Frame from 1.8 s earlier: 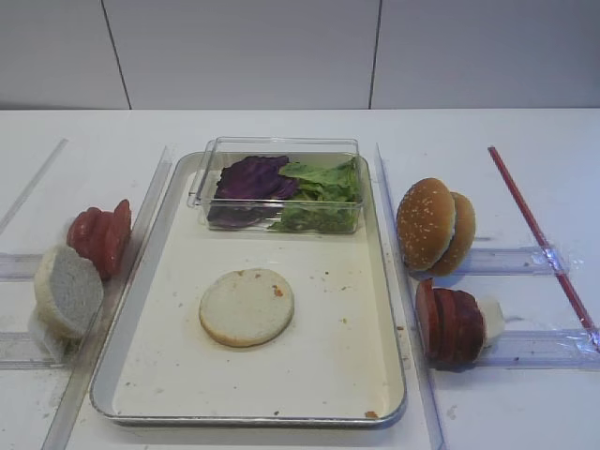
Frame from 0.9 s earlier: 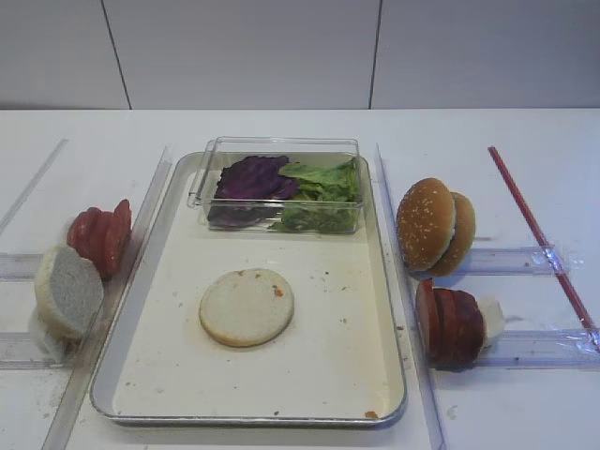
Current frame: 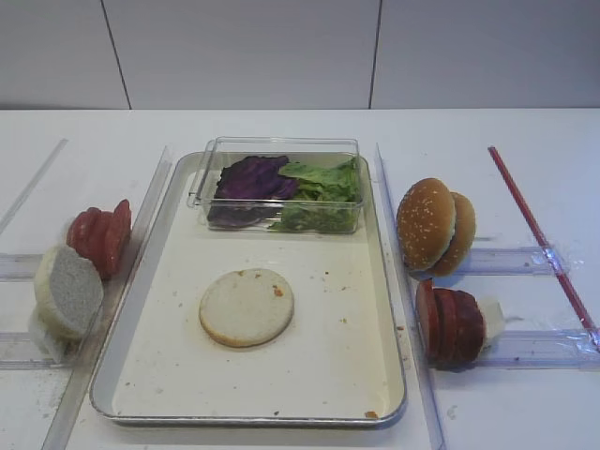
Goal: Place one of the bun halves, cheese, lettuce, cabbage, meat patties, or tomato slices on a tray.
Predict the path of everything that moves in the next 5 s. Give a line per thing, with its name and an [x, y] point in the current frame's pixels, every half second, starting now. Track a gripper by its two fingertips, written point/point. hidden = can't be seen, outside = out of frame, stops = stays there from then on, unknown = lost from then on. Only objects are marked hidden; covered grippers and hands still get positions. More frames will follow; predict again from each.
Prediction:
robot's right gripper: outside outside outside [509, 5]/outside [371, 51]/[417, 27] [323, 102]/[359, 81] [318, 139]/[348, 118] [313, 163]/[342, 143] [311, 188]/[339, 169] [314, 188]/[340, 169] [311, 204]/[336, 186]

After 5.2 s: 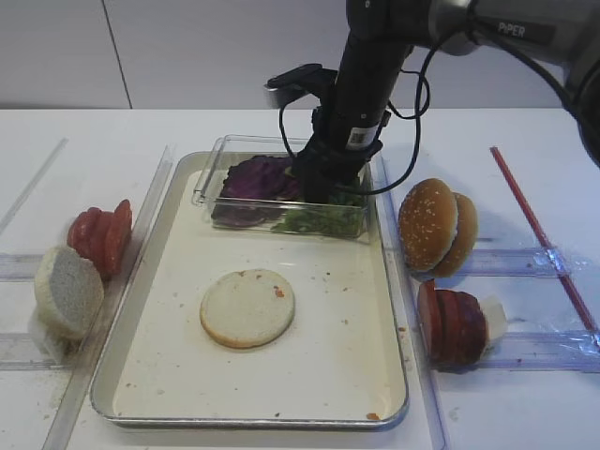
green lettuce leaf: [323, 194] [325, 193] [327, 177] [325, 156] [317, 129] [302, 138] [286, 148] [277, 180] [269, 219] [262, 257] [258, 284]
robot's right gripper: [315, 204]/[336, 187] [330, 197]/[336, 192] [323, 168]/[327, 166] [323, 148]/[326, 145] [325, 115]/[329, 112] [329, 64]/[333, 61] [302, 111]/[306, 108] [247, 177]/[251, 173] [251, 225]/[254, 220] [258, 242]/[261, 238] [249, 275]/[252, 271]

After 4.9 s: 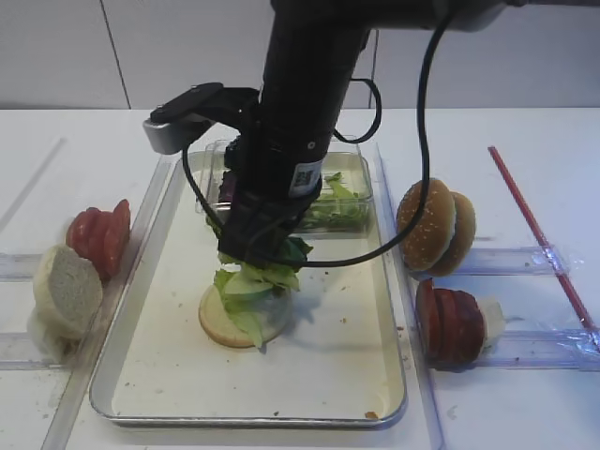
green lettuce leaf: [259, 280] [255, 295] [251, 304] stops
robot's right gripper: [251, 267]/[254, 263] [246, 291]/[249, 286] [241, 304]/[245, 299] [227, 323]/[250, 285] [201, 322]/[230, 285] [181, 298]/[215, 266] [166, 281]/[204, 251] [174, 237]/[223, 216] [212, 195]/[264, 180] [309, 110]/[358, 106] [451, 89]/[502, 87]

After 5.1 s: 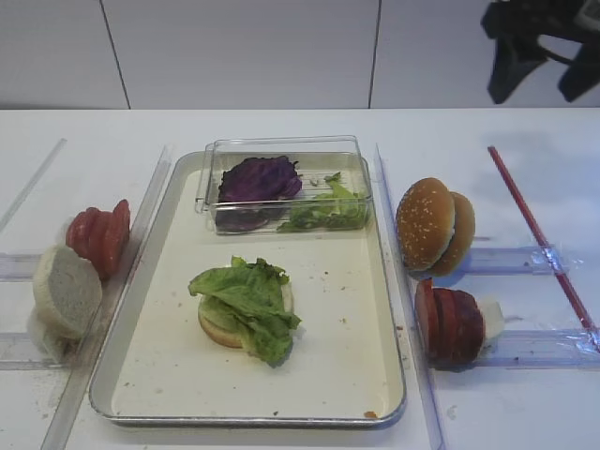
robot's right gripper: [495, 94]/[548, 93] outside outside outside outside stops

